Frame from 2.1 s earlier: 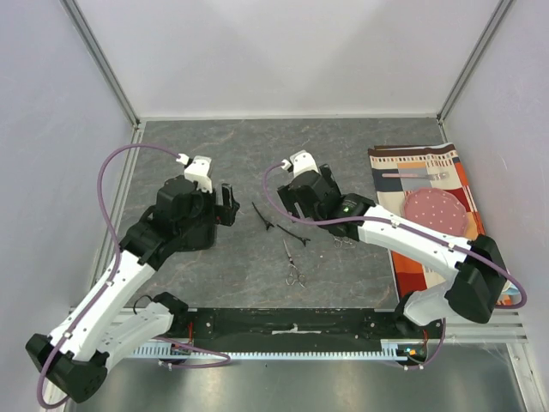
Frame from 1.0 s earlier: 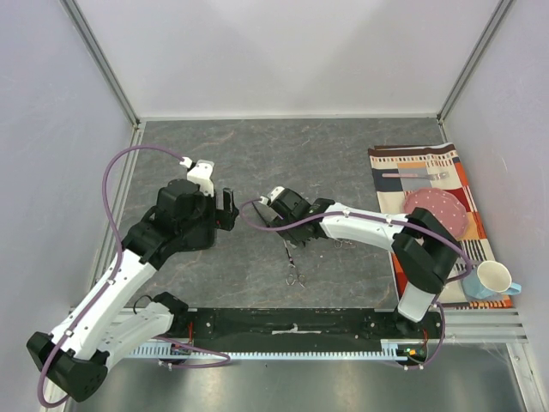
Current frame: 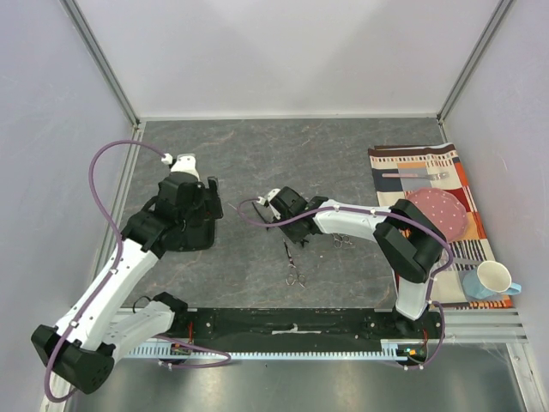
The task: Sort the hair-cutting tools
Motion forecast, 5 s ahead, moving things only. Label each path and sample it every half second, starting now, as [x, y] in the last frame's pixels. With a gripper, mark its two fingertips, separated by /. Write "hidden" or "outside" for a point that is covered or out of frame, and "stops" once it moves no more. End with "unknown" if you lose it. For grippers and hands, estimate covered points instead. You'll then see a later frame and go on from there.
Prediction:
black zip tool case: [184, 220] [184, 220] [184, 220] [184, 220] [185, 219] [192, 206] [209, 180] [239, 164] [269, 166] [285, 173] [284, 173]
robot's left gripper: [188, 206]/[219, 202] [169, 211]/[192, 199] [155, 217]/[180, 203] [142, 217]/[166, 203] [151, 233]/[171, 218] [171, 216]/[173, 215] [176, 182]/[178, 181] [223, 165]/[225, 165] [256, 149]/[257, 149] [267, 156]/[269, 156] [249, 169]/[257, 170]
robot's right gripper: [294, 237]/[296, 235] [298, 233]/[298, 233] [301, 233]/[301, 233] [300, 237]/[300, 237] [298, 237]/[298, 237] [301, 241]/[301, 241] [303, 242]/[303, 242] [311, 223]/[311, 223] [315, 225]/[315, 225] [312, 228]/[312, 228] [310, 230]/[310, 230]

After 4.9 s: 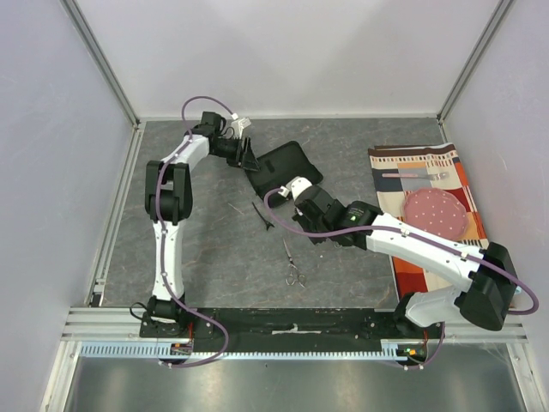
black zip tool case: [284, 173] [284, 173] [284, 173] [284, 174] [285, 177] [286, 183] [288, 194] [290, 205] [292, 212] stops
robot's left gripper: [254, 168]/[261, 169] [240, 165]/[247, 165] [249, 164]/[254, 163] [256, 170]/[259, 169] [259, 171]/[259, 171] [259, 174]/[259, 174] [264, 192]/[264, 192] [265, 195]/[265, 195] [265, 194]/[265, 194] [267, 197]/[267, 197] [266, 199]/[266, 199]
robot's right gripper: [310, 230]/[310, 230] [309, 233]/[309, 233] [309, 234]/[309, 234] [308, 233]/[308, 233] [315, 216]/[315, 216] [314, 199]/[314, 199] [308, 185]/[308, 185] [313, 192]/[313, 192] [311, 198]/[311, 198] [309, 197]/[309, 197] [300, 200]/[300, 200]

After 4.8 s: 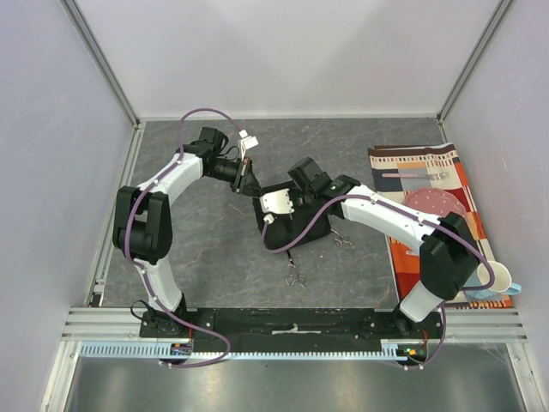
robot's right gripper: [302, 198]/[302, 198] [300, 200]/[300, 200] [314, 198]/[314, 198] [315, 194]/[315, 194] [311, 199]/[311, 199] [313, 206]/[313, 206] [314, 203]/[314, 203] [315, 200]/[315, 200] [297, 200]/[297, 200] [289, 207]/[289, 207] [290, 214]/[289, 207]

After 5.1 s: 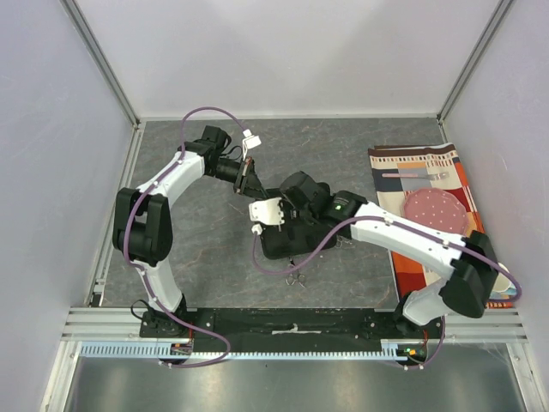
black zip tool case: [297, 221] [288, 204] [262, 165] [238, 168] [228, 176] [218, 184] [220, 190] [222, 193] stops
black hair clip: hidden hidden [262, 216] [262, 216] [262, 216] [262, 216] hidden [209, 200] stops
robot's left gripper: [270, 200]/[270, 200] [264, 188]/[264, 188] [238, 166]/[239, 166] [207, 175]/[207, 175] [202, 188]/[202, 188] [202, 199]/[202, 199] [205, 205]/[205, 205] [205, 226]/[218, 214] [178, 210]/[193, 196] [180, 189]/[192, 178] [191, 180]/[197, 174]
robot's right gripper: [292, 209]/[291, 202] [300, 197]/[321, 168] [286, 210]/[314, 193] [263, 216]/[281, 203] [257, 221]/[270, 210] [264, 216]/[266, 215] [274, 219]/[274, 219] [278, 205]/[278, 205] [282, 210]/[282, 210] [285, 213]/[285, 213] [284, 217]/[284, 217]

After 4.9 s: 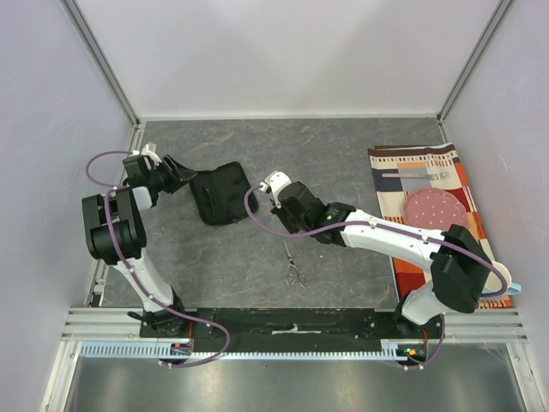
black zip tool case: [222, 193] [228, 203] [234, 214] [240, 224] [240, 225] [239, 226] [239, 227] [241, 228] stops
black hair clip: [209, 200] [216, 211] [222, 222] [229, 232] [229, 234] [229, 235] [229, 235] stops
black hair clip: hidden hidden hidden [267, 246] [260, 252] [254, 254] [247, 246] [241, 237] [239, 234] hidden hidden
robot's left gripper: [189, 180]/[197, 173] [199, 175]/[199, 175] [212, 195]/[212, 195] [211, 207]/[211, 207] [209, 209]/[209, 209] [208, 212]/[209, 212] stops
robot's right gripper: [284, 217]/[284, 217] [279, 222]/[279, 222] [270, 234]/[270, 234] [263, 251]/[263, 251] [259, 264]/[259, 264] [248, 258]/[248, 258] [243, 253]/[243, 253] [236, 246]/[236, 246] [232, 240]/[232, 240] [233, 230]/[242, 226] [281, 242]/[295, 235]

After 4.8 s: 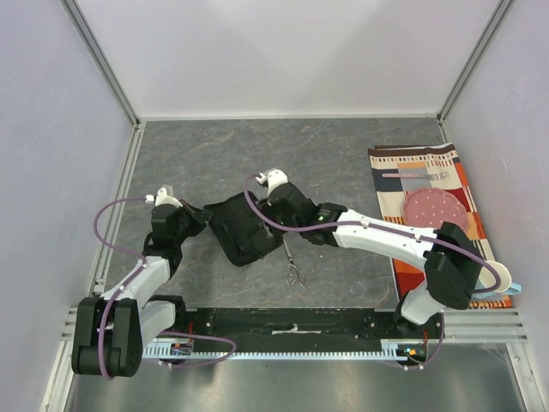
black zip tool case: [244, 228] [243, 234] [242, 237] [242, 237] [244, 242] [246, 250] stops
black hair clip: [232, 237] [231, 242] [230, 245] [230, 245] [232, 250] [234, 258] stops
silver hair scissors: [293, 265] [293, 265] [293, 265] [297, 266] [297, 270] [288, 275] [278, 268] [268, 261] [263, 257] [264, 260] hidden
robot's left gripper: [211, 213]/[211, 213] [211, 218]/[211, 218] [210, 221]/[210, 221] [209, 221]/[209, 221] [212, 225]/[212, 225] [215, 231]/[215, 231] stops
robot's right gripper: [261, 225]/[273, 219] [287, 257]/[302, 250] [287, 262]/[293, 259] [293, 260]/[293, 260] [298, 263]/[298, 263] [283, 275]/[283, 275] [270, 274]/[270, 274] [265, 258]/[265, 258] [258, 253]/[262, 250] [261, 254]/[270, 249] [265, 266]/[274, 262]

